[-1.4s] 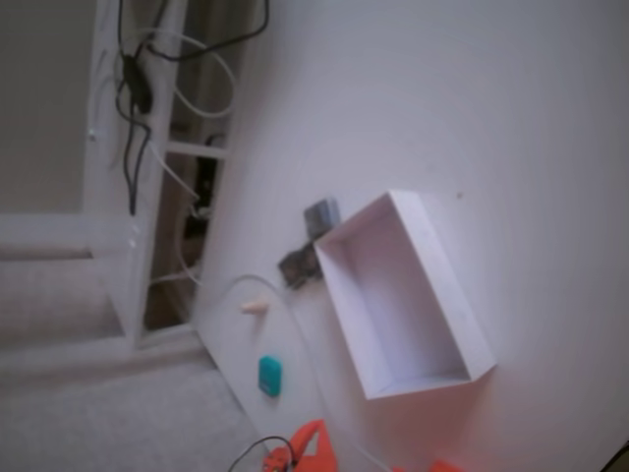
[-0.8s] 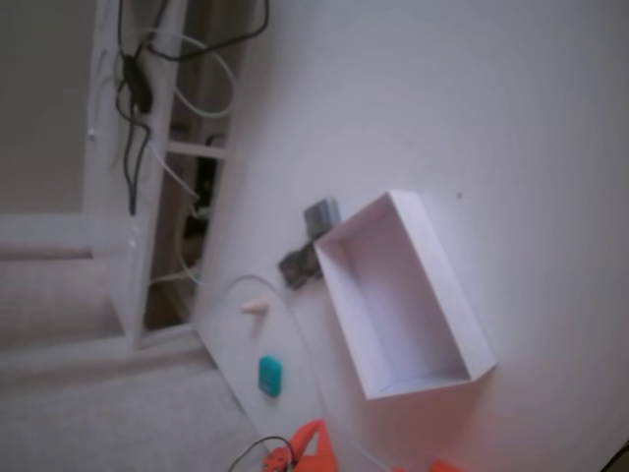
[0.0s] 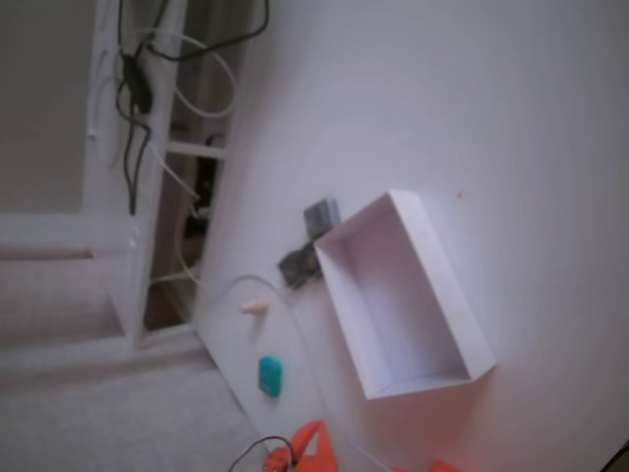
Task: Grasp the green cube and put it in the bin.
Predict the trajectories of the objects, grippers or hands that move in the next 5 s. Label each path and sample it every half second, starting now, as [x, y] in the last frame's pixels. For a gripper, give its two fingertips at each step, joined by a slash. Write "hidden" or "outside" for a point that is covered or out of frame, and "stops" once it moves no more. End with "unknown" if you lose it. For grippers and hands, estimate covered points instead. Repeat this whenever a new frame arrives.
orange robot gripper: [318, 421]/[323, 421] [287, 411]/[300, 414] [255, 402]/[277, 406] [236, 384]/[269, 393] [239, 367]/[275, 371] [251, 384]/[288, 381] [255, 378]/[290, 374] [261, 377]/[293, 373] [268, 377]/[294, 375] [272, 375]/[294, 374] [272, 372]/[294, 372]

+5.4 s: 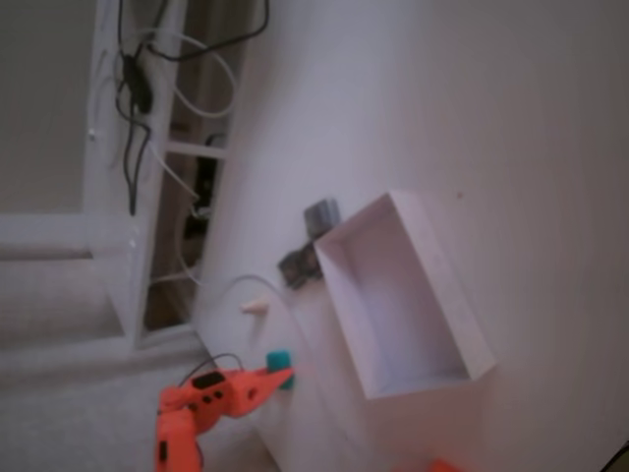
teal green block: [280, 370] [239, 344] [292, 320] [356, 294] [369, 268] [371, 262] [372, 256] stops
orange robot gripper: [272, 370]/[294, 370] [228, 341]/[255, 345] [277, 310]/[310, 327] [333, 280]/[372, 310] [314, 276]/[364, 302] [261, 345]/[315, 349] [208, 415]/[266, 397] [171, 469]/[233, 435] [203, 457]/[265, 432] [234, 445]/[296, 429] [281, 439]/[312, 431]

